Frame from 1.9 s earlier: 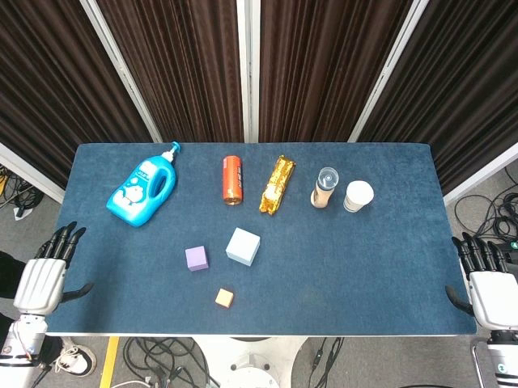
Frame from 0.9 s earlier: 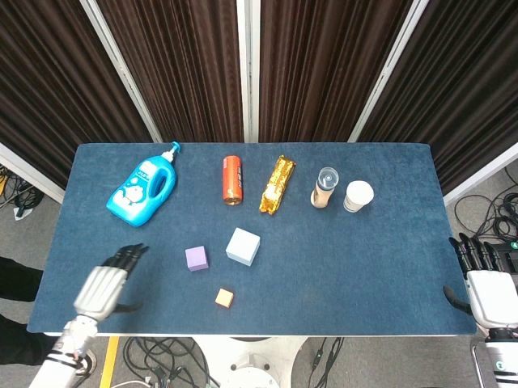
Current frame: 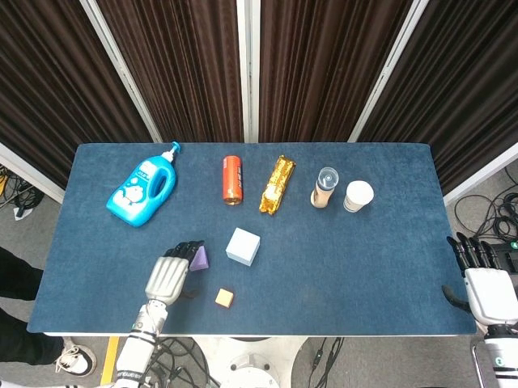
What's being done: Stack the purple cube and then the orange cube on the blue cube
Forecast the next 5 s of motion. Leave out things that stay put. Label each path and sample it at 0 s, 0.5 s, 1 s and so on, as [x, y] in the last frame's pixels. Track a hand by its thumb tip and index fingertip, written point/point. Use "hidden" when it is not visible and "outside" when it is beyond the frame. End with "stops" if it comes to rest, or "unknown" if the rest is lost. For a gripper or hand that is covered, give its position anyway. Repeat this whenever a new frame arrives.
purple cube: [197, 259] [197, 259] [197, 259] [197, 259] [197, 258] [193, 240] [214, 227] [241, 245] [251, 244] [251, 246] [248, 243]
left hand: [197, 293]/[203, 242] [202, 282]/[206, 236] [204, 274]/[206, 235] [200, 270]/[202, 236] [200, 269]/[202, 239] [195, 253]/[198, 222] [212, 241]/[223, 209] [237, 257]/[255, 229] [246, 254]/[265, 228] [244, 255]/[266, 233] [242, 253]/[262, 231]
right hand: [443, 286]/[448, 238] [442, 286]/[446, 237] [443, 285]/[447, 236] [442, 285]/[446, 237] [442, 286]/[445, 237] [440, 284]/[444, 235] [439, 281]/[442, 233] [439, 276]/[443, 227] [439, 270]/[445, 221] stops

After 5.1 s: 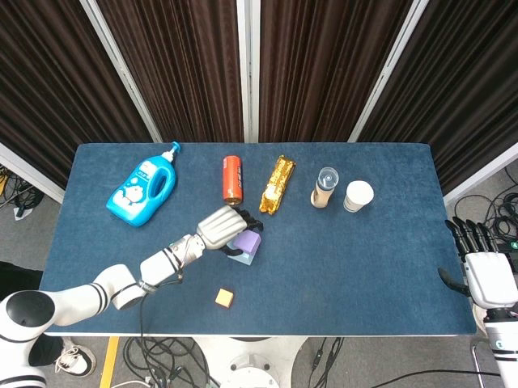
left hand: [241, 252]/[261, 230] [239, 252]/[260, 230] [239, 253]/[262, 230] [222, 254]/[252, 220] [183, 261]/[205, 221] [163, 286]/[183, 248] [177, 308]/[205, 287] [202, 313]/[227, 306] [205, 313]/[237, 299] [214, 311]/[245, 293] [215, 309]/[244, 289]
right hand: [439, 268]/[446, 221] [439, 269]/[445, 221] [439, 268]/[445, 221] [437, 270]/[444, 222] [433, 274]/[438, 226] stops

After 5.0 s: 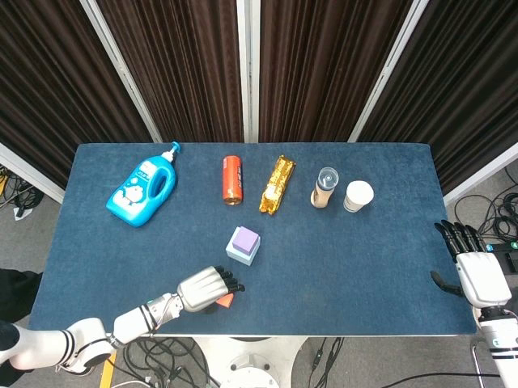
orange cube: [224, 298] [224, 298] [223, 298] [206, 285] [176, 238] [211, 230] [233, 233] [236, 232] [239, 235] [242, 237] [244, 237]
left hand: [215, 309]/[244, 289] [216, 309]/[243, 290] [217, 307]/[241, 290] [200, 296]/[223, 275] [174, 250]/[193, 226] [208, 242]/[229, 220] [228, 243]/[251, 224] [232, 242]/[255, 223] [234, 246]/[258, 229] [238, 247]/[262, 231] [241, 247]/[265, 231]

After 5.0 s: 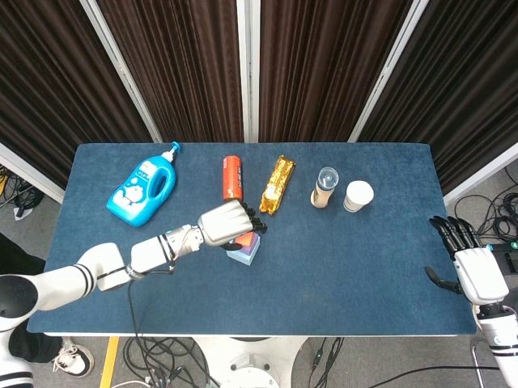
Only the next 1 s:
left hand: [241, 247]/[265, 231] [236, 249]/[274, 224] [211, 241]/[249, 208]

